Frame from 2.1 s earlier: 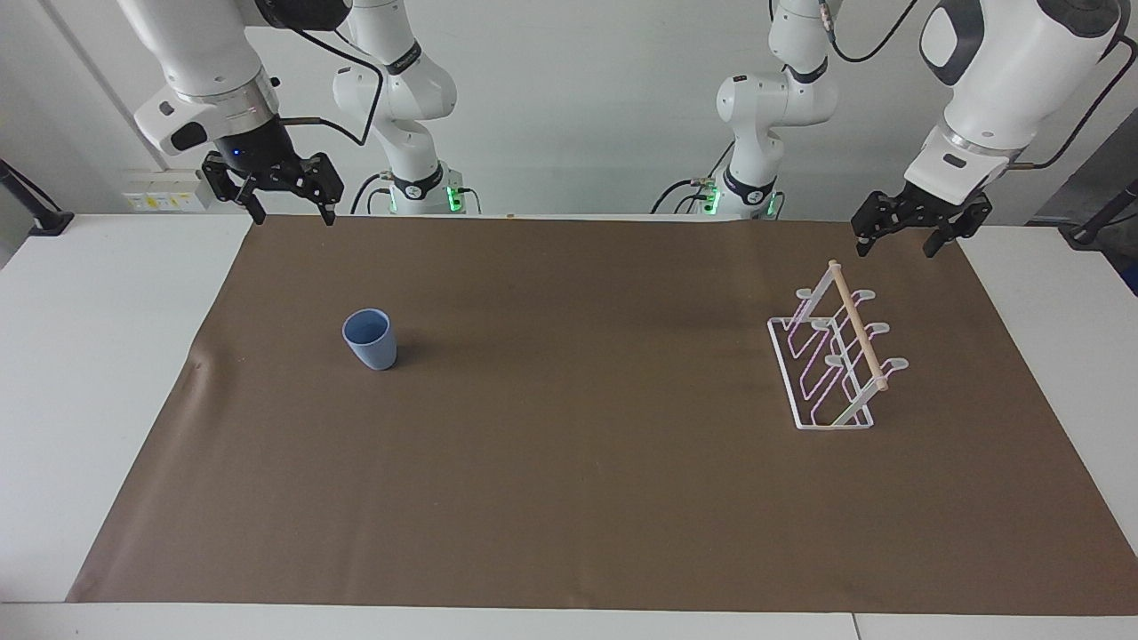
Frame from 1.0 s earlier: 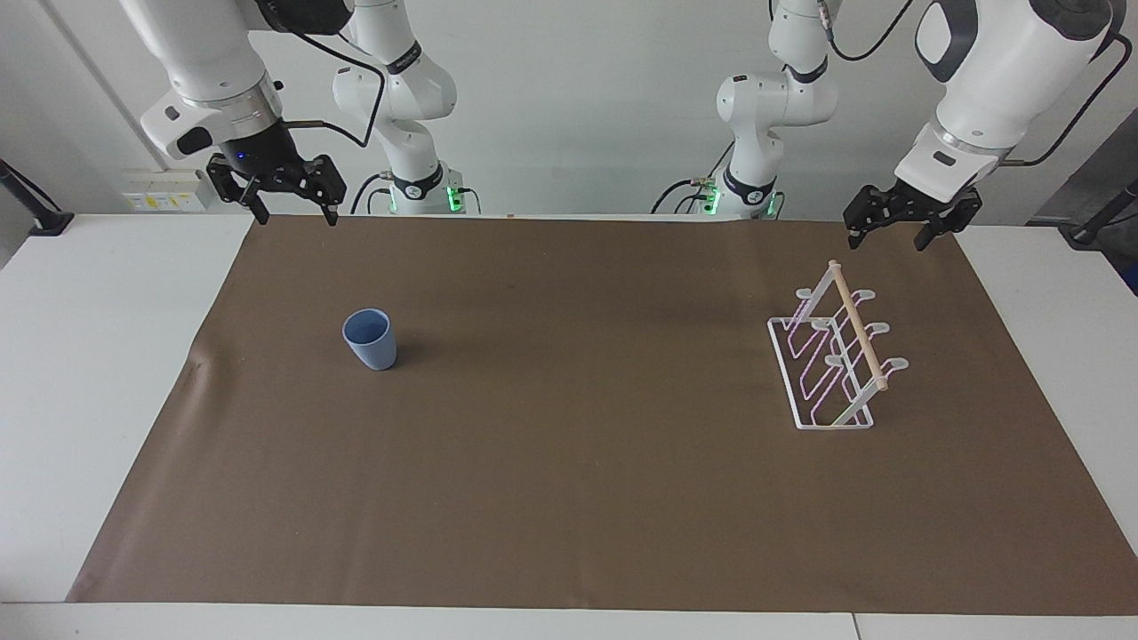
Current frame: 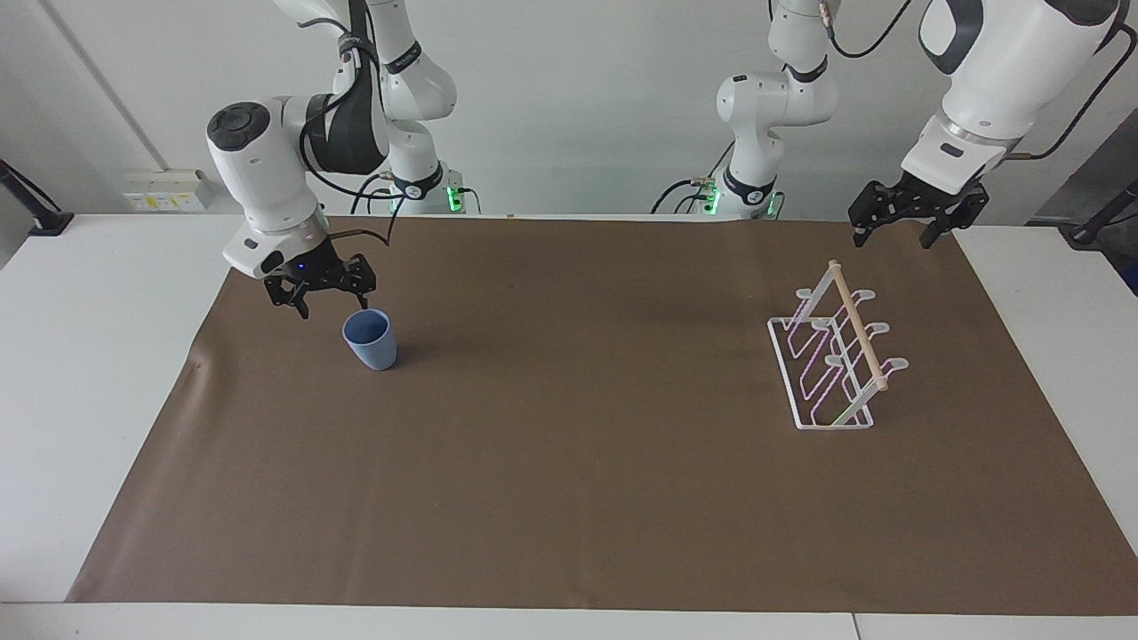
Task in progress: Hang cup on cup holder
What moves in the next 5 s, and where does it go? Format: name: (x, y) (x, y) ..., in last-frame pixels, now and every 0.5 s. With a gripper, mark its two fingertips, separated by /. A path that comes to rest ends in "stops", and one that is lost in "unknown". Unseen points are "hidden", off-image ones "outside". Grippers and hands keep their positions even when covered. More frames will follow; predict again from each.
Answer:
blue cup: (370, 340) (370, 340) (370, 340) (370, 340) (371, 337) (380, 324) (406, 315) (469, 287) (549, 248) (603, 228) (623, 226)
robot's left gripper: (861, 240)/(923, 241) (861, 240)/(923, 240) (861, 240)/(924, 240) (862, 240)/(924, 240) (862, 240)/(924, 240) (861, 241)/(924, 241) (860, 242)/(923, 243) (849, 241)/(914, 253) (777, 231)/(832, 268) (680, 221)/(720, 263) (644, 214)/(676, 256)
robot's right gripper: (309, 316)/(363, 307) (309, 343)/(360, 330) (315, 346)/(366, 333) (334, 346)/(356, 341) (347, 342)/(349, 341) (362, 323)/(364, 322) (416, 308)/(418, 306) (469, 281)/(470, 280) (537, 256)/(538, 254) (584, 245)/(584, 243) (598, 239)/(599, 238)

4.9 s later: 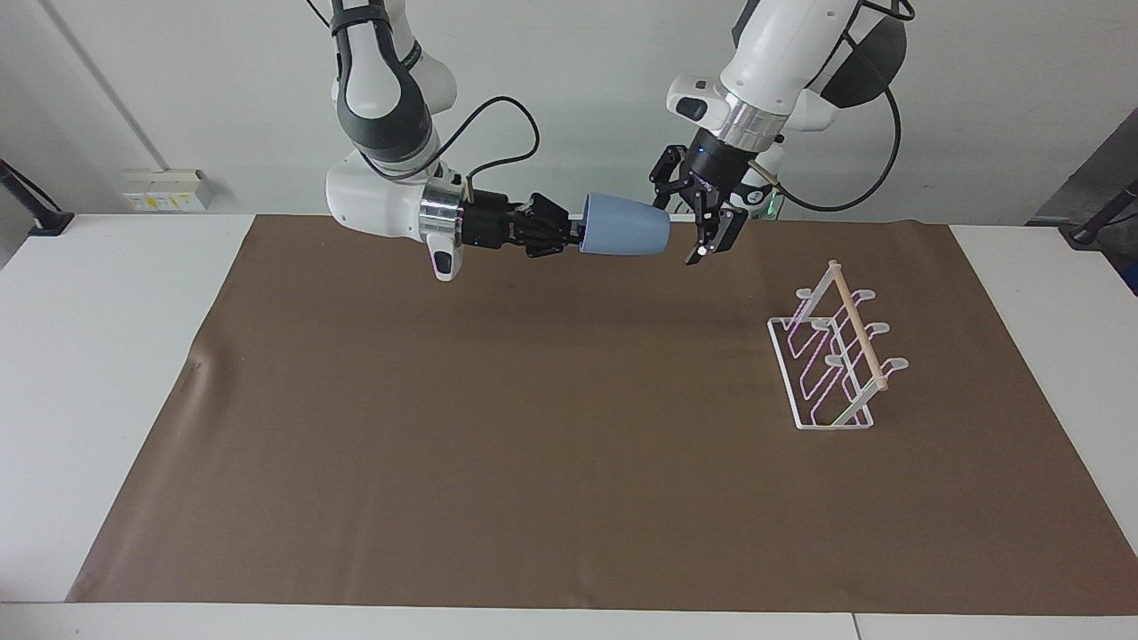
blue cup: (624, 226) (619, 224) (616, 222) (622, 220) (621, 221) (619, 222) (617, 224) (613, 228) (615, 230) (640, 235) (770, 250)
robot's left gripper: (646, 216)/(678, 258) (635, 213)/(663, 254) (633, 213)/(660, 253) (631, 218)/(656, 258) (622, 217)/(648, 256) (601, 210)/(626, 248) (601, 212)/(625, 248) (600, 216)/(623, 248) (602, 218)/(625, 251) (661, 233)/(687, 265) (758, 235)/(790, 262)
robot's right gripper: (599, 239)/(599, 238) (591, 239)/(592, 237) (589, 237)/(590, 236) (596, 236)/(596, 234) (592, 237)/(593, 236) (593, 236)/(593, 234) (592, 237)/(592, 236) (588, 244)/(593, 227) (532, 269)/(551, 241) (440, 299)/(483, 280) (366, 312)/(422, 305)

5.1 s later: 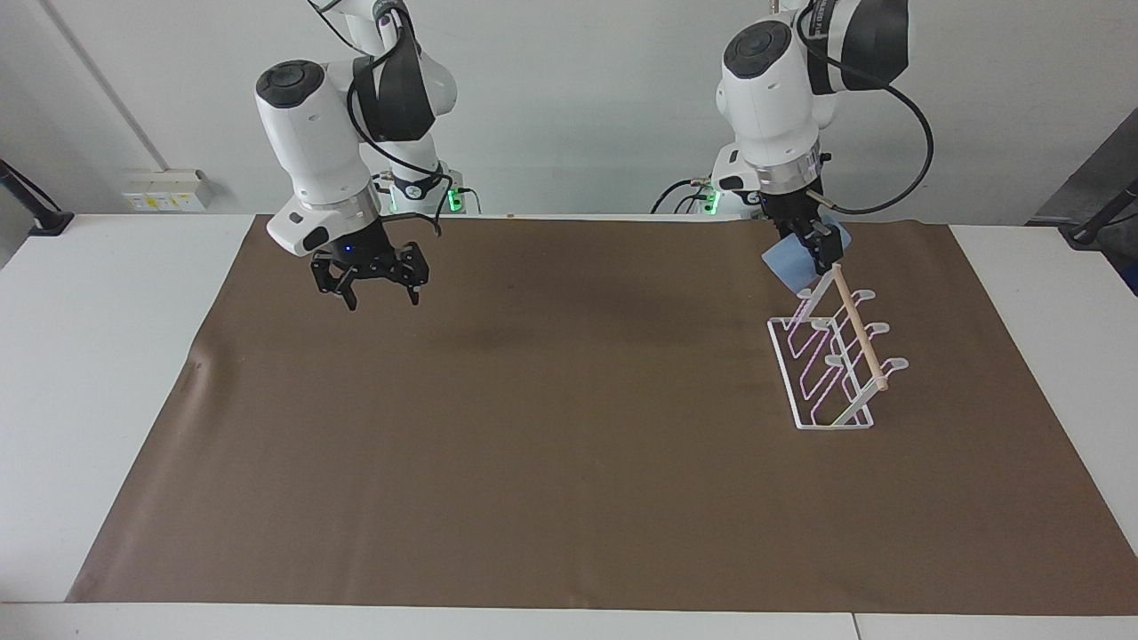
blue cup: (805, 254) (836, 271) (852, 303) (853, 343) (849, 352) (850, 352) (855, 356) (831, 376) stops
robot's left gripper: (783, 240)/(815, 266) (842, 268)/(873, 295) (866, 296)/(889, 326) (853, 329)/(864, 363) (851, 336)/(860, 371) (856, 337)/(864, 374) (856, 337)/(863, 374) (853, 333)/(862, 376) (858, 309)/(897, 344) (812, 282)/(874, 300) (805, 254)/(870, 260)
robot's right gripper: (357, 307)/(414, 302) (305, 240)/(369, 238) (277, 212)/(340, 214) (285, 217)/(347, 219) (286, 216)/(349, 218) (288, 215)/(351, 216) (277, 216)/(339, 219) (279, 217)/(342, 220) (275, 217)/(338, 221) (263, 206)/(326, 212) (264, 207)/(327, 212)

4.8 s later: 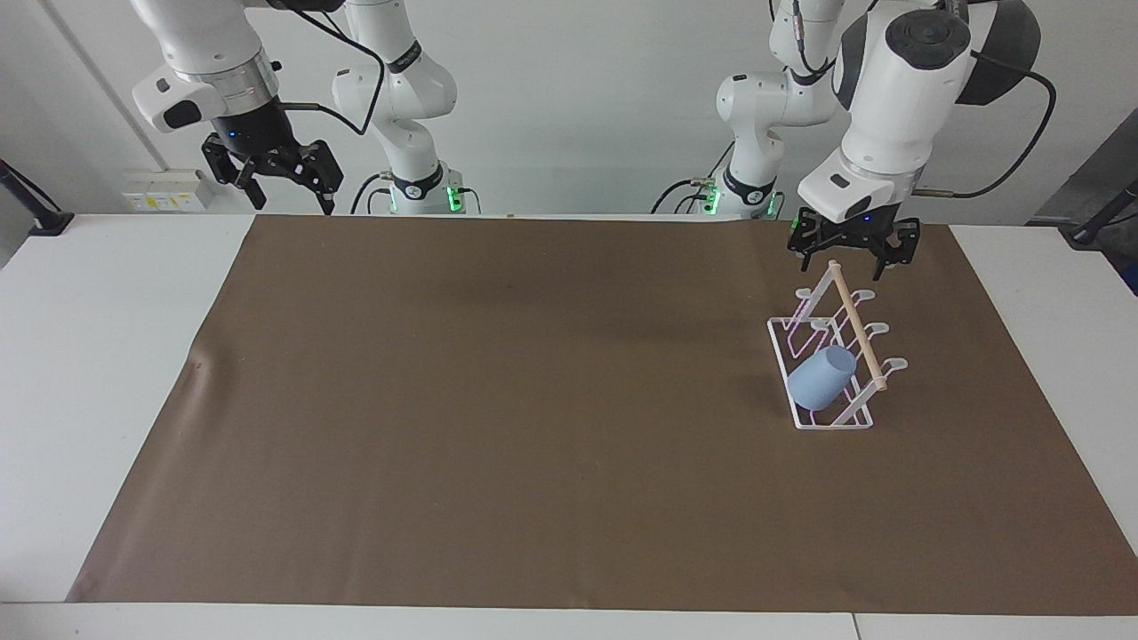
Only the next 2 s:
robot's left gripper: (811, 270)/(876, 278) (816, 247)/(880, 252) (820, 249)/(884, 253) (840, 251)/(904, 253) (872, 250)/(935, 250)

